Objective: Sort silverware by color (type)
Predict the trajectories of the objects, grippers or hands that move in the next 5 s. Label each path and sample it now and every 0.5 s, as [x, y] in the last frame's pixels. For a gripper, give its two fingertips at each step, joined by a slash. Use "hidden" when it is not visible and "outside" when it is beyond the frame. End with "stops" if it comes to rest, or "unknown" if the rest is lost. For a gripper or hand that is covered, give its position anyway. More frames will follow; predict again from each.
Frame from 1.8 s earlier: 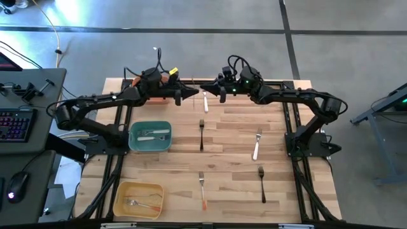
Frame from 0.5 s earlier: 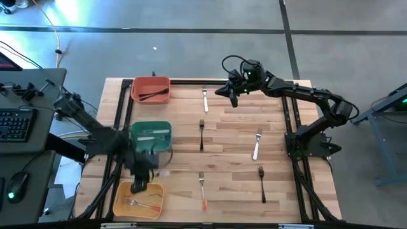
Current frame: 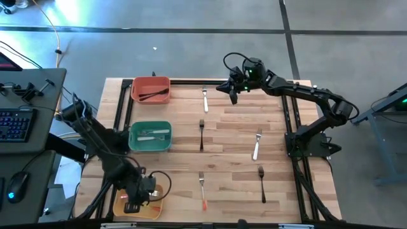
pink-handled fork: [141, 195] [138, 197] [138, 200] stops
white-handled fork: [257, 145] [257, 145] [257, 145] [257, 145] [257, 145] [257, 145] [257, 145] [257, 145] [249, 142] [224, 118] [201, 97]
robot's left gripper: [141, 197]/[141, 197] [141, 197]/[140, 198] [138, 202]/[138, 203] [151, 156]/[151, 156] [165, 124]/[165, 124] [179, 115]/[179, 115] [178, 106]/[178, 106] [177, 101]/[177, 101] [180, 98]/[180, 98] [185, 97]/[185, 97] [188, 87]/[188, 89]
robot's right gripper: [216, 89]/[216, 89] [216, 89]/[216, 89] [216, 88]/[216, 88] [217, 87]/[217, 87] [213, 91]/[213, 91] [218, 101]/[219, 101] [248, 141]/[253, 139] [255, 144]/[260, 144] [251, 143]/[252, 142] [224, 119]/[224, 119] [205, 89]/[205, 89]

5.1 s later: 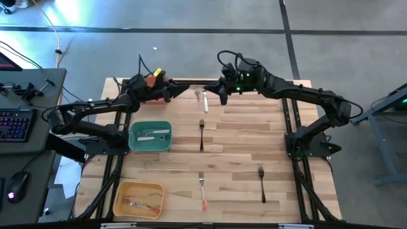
white-handled fork: [197, 93] [207, 96] [209, 97] stops
robot's left gripper: [190, 85]/[190, 86] [198, 88]/[198, 88] [197, 98]/[197, 98] [200, 105]/[204, 106] [197, 99]/[202, 99] [197, 101]/[201, 102] [195, 107]/[198, 108] [196, 108]/[201, 109] [200, 110]/[205, 110] [195, 115]/[199, 116] [193, 117]/[196, 118]
robot's right gripper: [205, 88]/[205, 88] [206, 93]/[206, 93] [215, 94]/[215, 94] [238, 81]/[238, 81] [250, 80]/[250, 80] [252, 83]/[252, 83] [252, 87]/[252, 87] stops

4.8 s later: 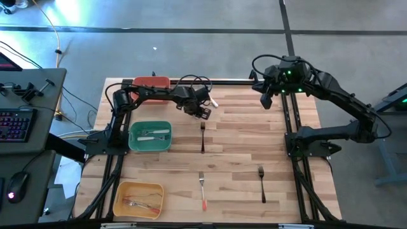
white-handled fork: hidden [205, 109] [206, 110] [212, 118] [223, 123] [224, 123] [224, 123] [224, 123] [224, 123] [225, 124] [223, 127]
robot's left gripper: [193, 116]/[197, 117] [196, 119]/[196, 119] [194, 118]/[194, 118] [203, 121]/[203, 121] [210, 120]/[210, 120] [218, 116]/[218, 116] [222, 117]/[224, 119] [225, 117]/[227, 120] [227, 119]/[229, 122] [225, 121]/[228, 124] [223, 125]/[224, 127]
robot's right gripper: [252, 88]/[252, 88] [251, 85]/[251, 85] [244, 97]/[244, 97] [236, 116]/[236, 116] [236, 116]/[237, 114] [235, 117]/[237, 114] [245, 100]/[245, 100] [249, 96]/[249, 96] stops

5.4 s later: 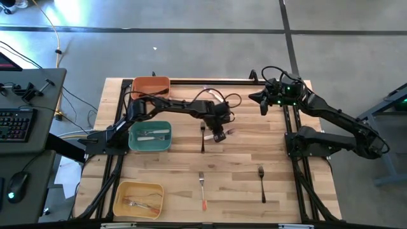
white-handled fork: [219, 134] [213, 137] [214, 138] [215, 140] [216, 140] [215, 139] [215, 138] [215, 137] [211, 131] [207, 126] [207, 126]
robot's left gripper: [219, 134]/[219, 134] [215, 136]/[215, 136] [216, 137]/[217, 138] [221, 139]/[222, 142] [221, 139]/[222, 142] [220, 138]/[221, 142] [217, 138]/[217, 141] [219, 138]/[219, 138] [214, 128]/[214, 128] [212, 125]/[212, 125] [216, 128]/[216, 128]

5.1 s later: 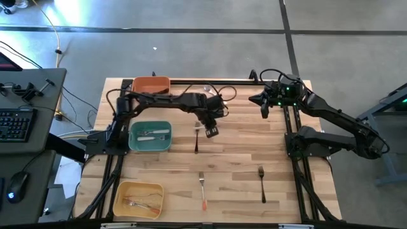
white-handled fork: [207, 127] [182, 132] [158, 137] stops
black fork: [197, 137] [197, 137] [197, 137] [197, 137] [197, 137] [197, 137] [197, 137] [197, 137] [198, 135] [198, 133] [196, 113]
robot's left gripper: [214, 126]/[214, 126] [190, 124]/[190, 124] [164, 127]/[164, 127] [161, 130]/[161, 130] [162, 130]/[164, 132] [181, 132]/[183, 133] [196, 137]/[201, 139] [195, 130]/[200, 132] [196, 130]/[199, 132] [201, 129]/[201, 129] [198, 107]/[198, 107]
robot's right gripper: [249, 99]/[249, 99] [249, 98]/[249, 98] [249, 91]/[249, 91] [248, 89]/[248, 89] [247, 89]/[247, 89] [243, 95]/[243, 95] [242, 97]/[242, 97] stops

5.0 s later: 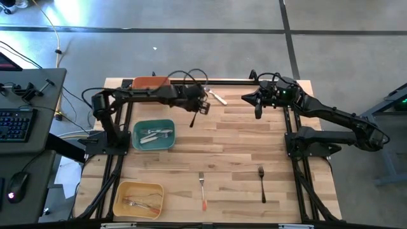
black fork: [196, 113] [193, 98] [175, 86] [162, 84] [155, 85] [154, 89] [154, 93] hidden hidden hidden [154, 93]
robot's left gripper: [198, 107]/[198, 107] [193, 92]/[193, 92] [174, 80]/[174, 80] [161, 81]/[161, 81] [153, 83]/[153, 83] [152, 83]/[152, 82] [156, 82]/[157, 81] [168, 85]/[168, 85] [171, 98]/[171, 98] [169, 99]/[169, 99] [169, 101]/[169, 101]
robot's right gripper: [241, 98]/[241, 98] [241, 97]/[241, 97] [242, 95]/[242, 95] [243, 92]/[243, 92] [244, 90]/[244, 90] [245, 89]/[245, 89] [244, 90]/[244, 90] [244, 91]/[244, 91] [226, 85]/[226, 85] [219, 89]/[219, 89] [223, 95]/[223, 95]

